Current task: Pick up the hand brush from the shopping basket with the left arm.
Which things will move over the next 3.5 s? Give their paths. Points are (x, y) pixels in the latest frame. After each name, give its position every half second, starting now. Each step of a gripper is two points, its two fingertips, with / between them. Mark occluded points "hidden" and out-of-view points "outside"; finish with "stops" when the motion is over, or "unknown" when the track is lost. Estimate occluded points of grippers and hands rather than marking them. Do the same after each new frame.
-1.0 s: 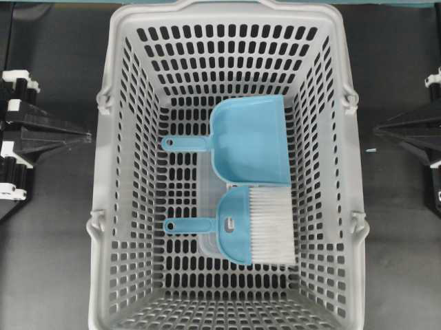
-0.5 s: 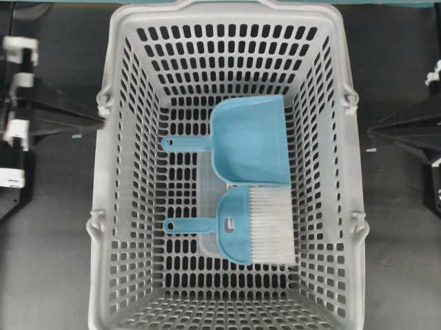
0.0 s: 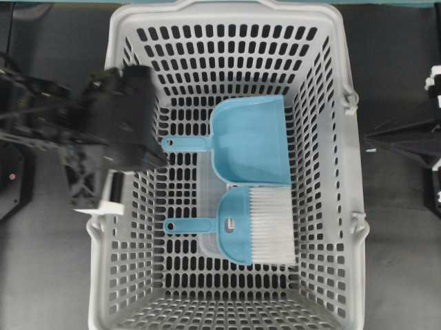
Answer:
robot's left gripper: (168, 161)/(167, 166) (181, 160)/(175, 198) (201, 190)/(194, 245) (192, 199)/(190, 249) (189, 204)/(187, 251) (192, 205)/(189, 252) (197, 222)/(196, 239) (196, 220)/(195, 237)
robot's right gripper: (380, 149)/(380, 136) (382, 169)/(380, 109) (385, 169)/(383, 109) (385, 171)/(383, 112) (384, 172)/(382, 114) stops

